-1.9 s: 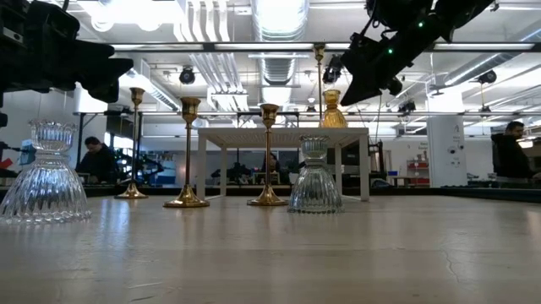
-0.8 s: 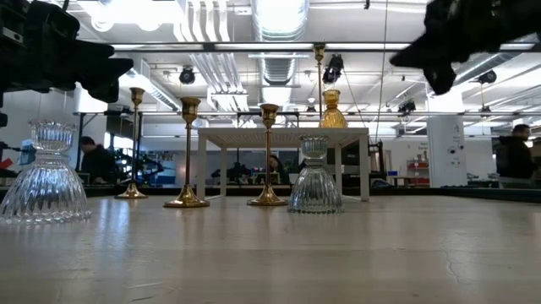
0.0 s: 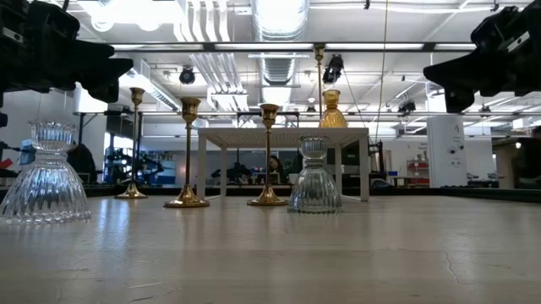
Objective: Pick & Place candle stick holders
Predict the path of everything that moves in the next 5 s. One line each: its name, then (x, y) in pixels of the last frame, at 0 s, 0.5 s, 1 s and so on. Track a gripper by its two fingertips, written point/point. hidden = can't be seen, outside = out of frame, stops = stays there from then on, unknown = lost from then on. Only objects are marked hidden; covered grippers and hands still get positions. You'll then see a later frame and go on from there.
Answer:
brass candlestick holder: (134, 144) (134, 144) (134, 144) (134, 144) (134, 144) (134, 144) (134, 144) (134, 144) (134, 143) (135, 143) (142, 131)
robot's left gripper: (133, 62)/(116, 50) (133, 62)/(116, 50) (133, 62)/(116, 50) (138, 28)/(133, 12) (121, 95)/(131, 93) (110, 106)/(123, 106) (120, 115)/(133, 115) (128, 120)/(141, 120) (131, 124)/(142, 124) (140, 123)/(141, 123) (145, 115)/(146, 115)
robot's right gripper: (424, 73)/(424, 73) (423, 82)/(423, 82) stops

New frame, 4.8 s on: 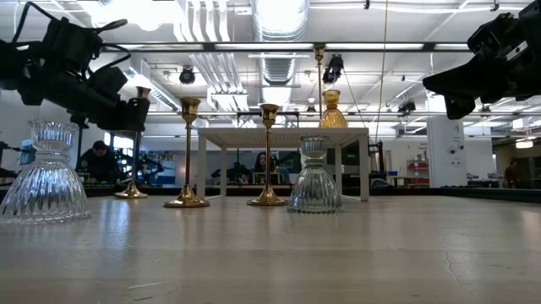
brass candlestick holder: (136, 144) (152, 113) (167, 82) (178, 63) (183, 63) (159, 63) (122, 41) (136, 2) (209, 40) (233, 48) (244, 60)
robot's left gripper: (142, 122)/(143, 122) (152, 95)/(153, 95) (166, 60)/(167, 60) (188, 47)/(188, 46) (184, 44)/(185, 44) (164, 42)/(164, 42) (130, 23)/(130, 22) outside (209, 3)/(209, 2) (238, 15)/(239, 14) (244, 42)/(244, 42)

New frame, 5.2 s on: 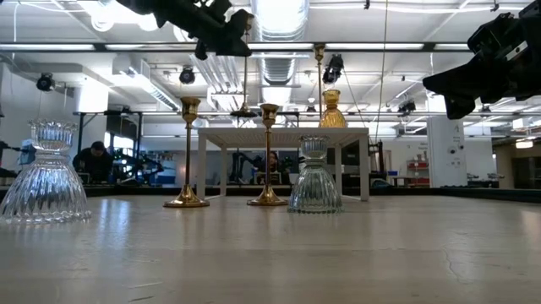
brass candlestick holder: (245, 66) (247, 71) (245, 82) (241, 88) stops
robot's left gripper: (245, 45)/(246, 45) (247, 50)/(248, 49) (242, 61)/(243, 61) (241, 72)/(242, 72) (244, 73)/(245, 73) (244, 74)/(244, 74) (243, 75)/(244, 74) (243, 75)/(246, 74) (243, 74)/(247, 72) (242, 74)/(249, 71) (235, 71)/(244, 67)

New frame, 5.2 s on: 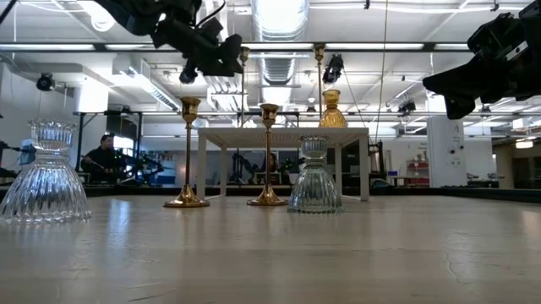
robot's left gripper: (231, 66)/(240, 63) (230, 62)/(239, 59) (208, 28)/(216, 22) outside outside (93, 39)/(71, 19) (31, 123)/(4, 111) (34, 134)/(14, 122) (57, 141)/(17, 115) (75, 142)/(31, 117) (96, 151)/(53, 130)

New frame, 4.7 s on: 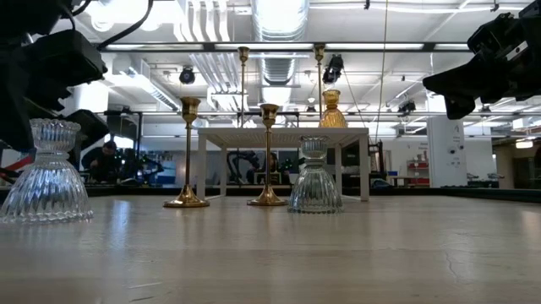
clear ribbed glass candle holder: (50, 172) (52, 170) (54, 168) (79, 146) (140, 95) (196, 63) (246, 57) (277, 79) (281, 97) (281, 105) (280, 102)
robot's left gripper: (82, 147)/(36, 123) (96, 162)/(52, 144) (98, 156)/(71, 145) (112, 145)/(93, 136) (156, 84)/(143, 69) (223, 40)/(222, 28) (259, 42)/(263, 34) (287, 62)/(292, 57) (291, 84)/(298, 81) (286, 96)/(292, 94) (286, 96)/(293, 95)

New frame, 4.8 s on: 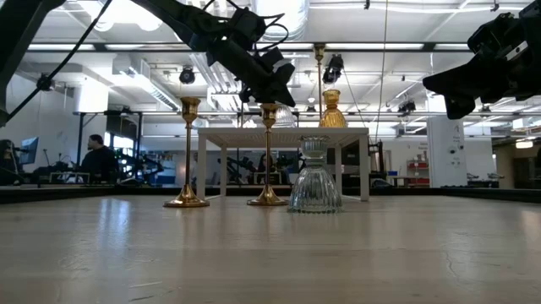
clear ribbed glass candle holder: (281, 106) (279, 95) (277, 88) (276, 97) (278, 106) (280, 110) stops
robot's left gripper: (286, 96)/(293, 94) (288, 92)/(295, 90) (280, 74)/(290, 71) (276, 83)/(285, 80) (279, 93)/(289, 91) (284, 101)/(293, 100) (281, 104)/(290, 103) stops

